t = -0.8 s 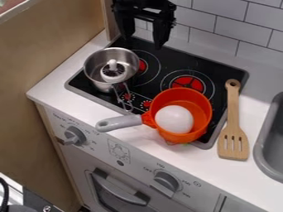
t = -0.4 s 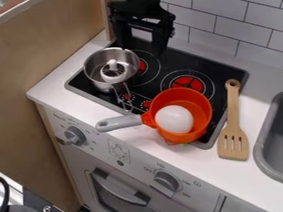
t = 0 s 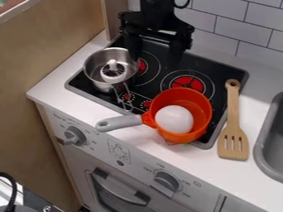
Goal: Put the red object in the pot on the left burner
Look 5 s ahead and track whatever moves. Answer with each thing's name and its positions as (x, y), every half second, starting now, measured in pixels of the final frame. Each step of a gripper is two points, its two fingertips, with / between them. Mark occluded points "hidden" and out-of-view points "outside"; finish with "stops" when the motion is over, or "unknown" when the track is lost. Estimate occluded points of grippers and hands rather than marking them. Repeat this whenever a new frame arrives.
black robot gripper: (134, 60)/(173, 66) (154, 64)/(186, 76) (166, 58)/(193, 74) (166, 55)/(188, 75) (166, 55)/(186, 75) (173, 60)/(187, 83) (179, 65)/(188, 91) (178, 73)/(185, 100) (175, 85)/(180, 112) (173, 97)/(175, 124) (171, 106)/(173, 132)

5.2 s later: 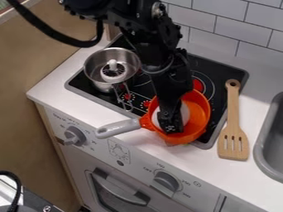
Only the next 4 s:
white egg: (171, 116) (173, 110) (181, 96) (159, 62) (130, 47) (115, 47) (109, 47) (105, 53) (102, 62)
black robot gripper: (172, 108)/(174, 132) (174, 107)/(177, 130) (179, 94)/(185, 115) (160, 60)/(161, 80) (135, 47)/(130, 64) (121, 47)/(113, 63) (117, 48)/(107, 64) (114, 52)/(105, 71) (116, 56)/(109, 78)

